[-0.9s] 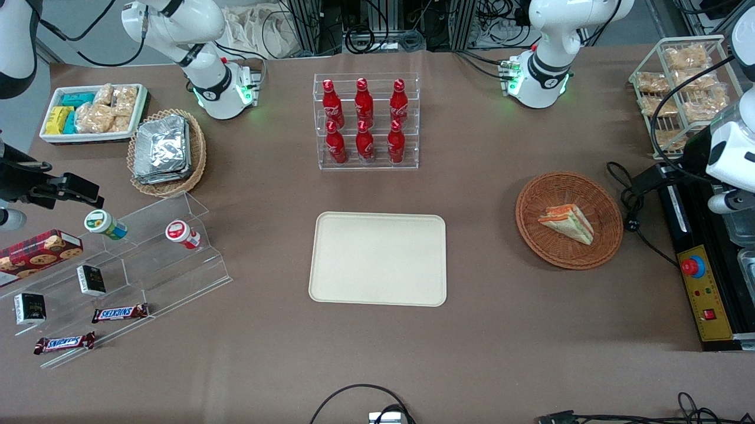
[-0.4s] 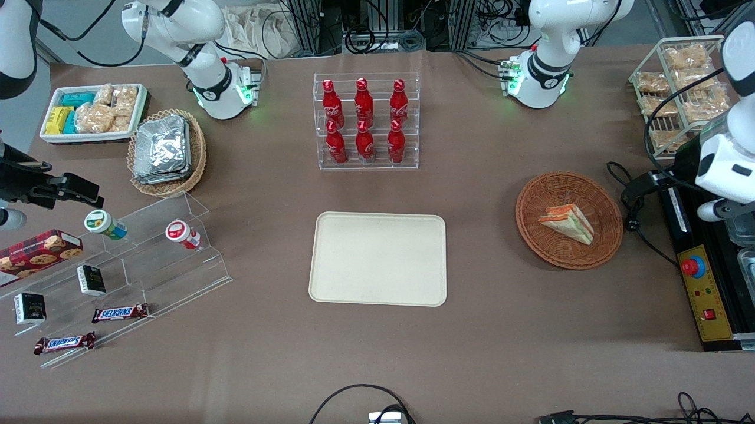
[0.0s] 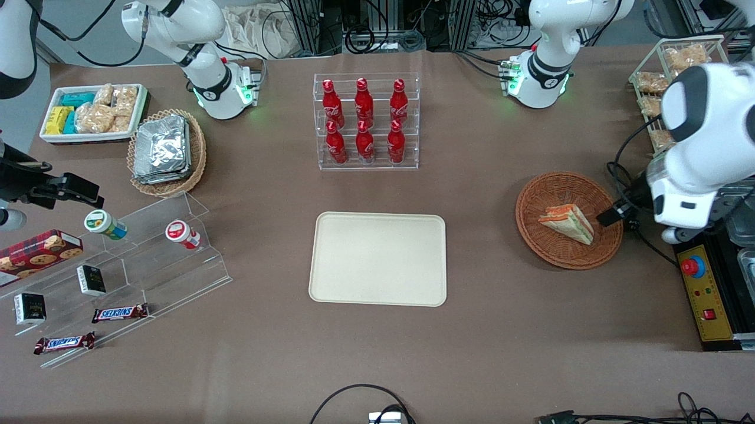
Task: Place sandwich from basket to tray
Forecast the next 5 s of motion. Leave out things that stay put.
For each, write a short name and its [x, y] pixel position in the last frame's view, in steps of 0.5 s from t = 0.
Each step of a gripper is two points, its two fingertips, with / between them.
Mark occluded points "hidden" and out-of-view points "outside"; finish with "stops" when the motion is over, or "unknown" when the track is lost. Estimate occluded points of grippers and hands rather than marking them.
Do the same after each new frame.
triangular sandwich: [569, 223] [569, 223] [569, 222] [569, 221] [570, 221] [584, 221] [575, 224] [521, 234] [462, 245] [430, 256] [430, 264]
gripper: [600, 220]/[630, 198] [575, 227]/[594, 200] [575, 225]/[588, 199] [566, 225]/[576, 199] [566, 224]/[572, 208] [578, 219]/[582, 212] [589, 213]/[595, 210] [508, 220]/[516, 219] [435, 231]/[441, 231] [429, 239]/[436, 239] [432, 255]/[438, 255]

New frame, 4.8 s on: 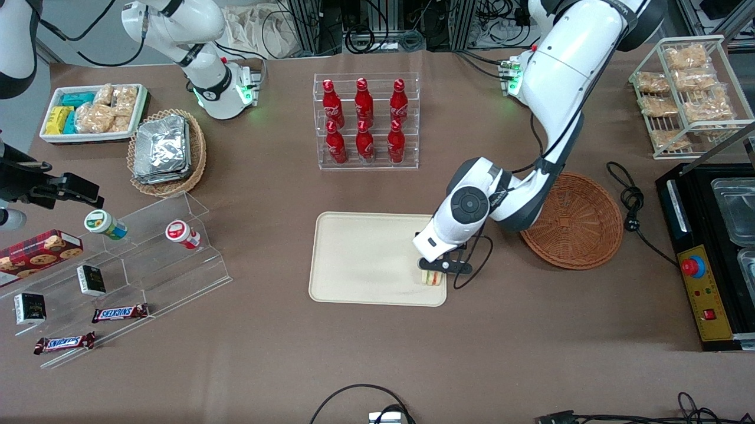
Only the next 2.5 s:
gripper: [431, 249]/[438, 250] [429, 257]/[434, 257] [418, 254]/[432, 255] [426, 248]/[459, 249] [494, 232]/[534, 227] [579, 212]/[620, 199]

